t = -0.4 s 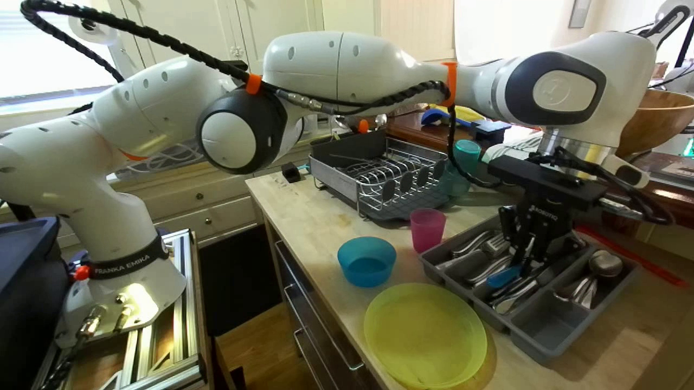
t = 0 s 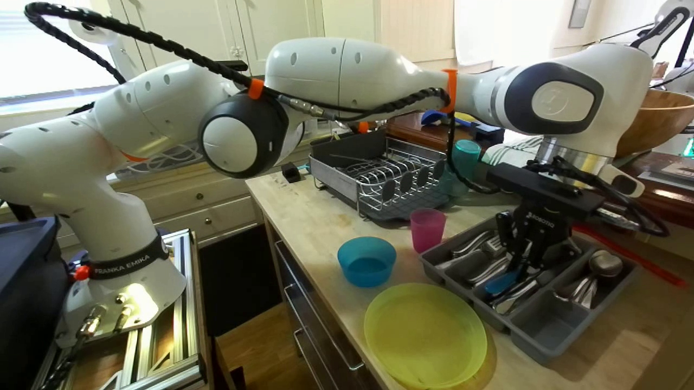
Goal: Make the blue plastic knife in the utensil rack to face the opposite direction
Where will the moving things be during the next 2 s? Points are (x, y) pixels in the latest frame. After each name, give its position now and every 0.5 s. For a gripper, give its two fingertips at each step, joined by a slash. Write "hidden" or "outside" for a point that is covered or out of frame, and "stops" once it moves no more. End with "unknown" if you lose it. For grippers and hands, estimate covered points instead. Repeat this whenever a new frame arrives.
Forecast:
gripper: (520, 283)/(512, 278) (522, 288)/(506, 277) (545, 285)/(501, 257) (559, 256)/(513, 225) (561, 237)/(517, 207)

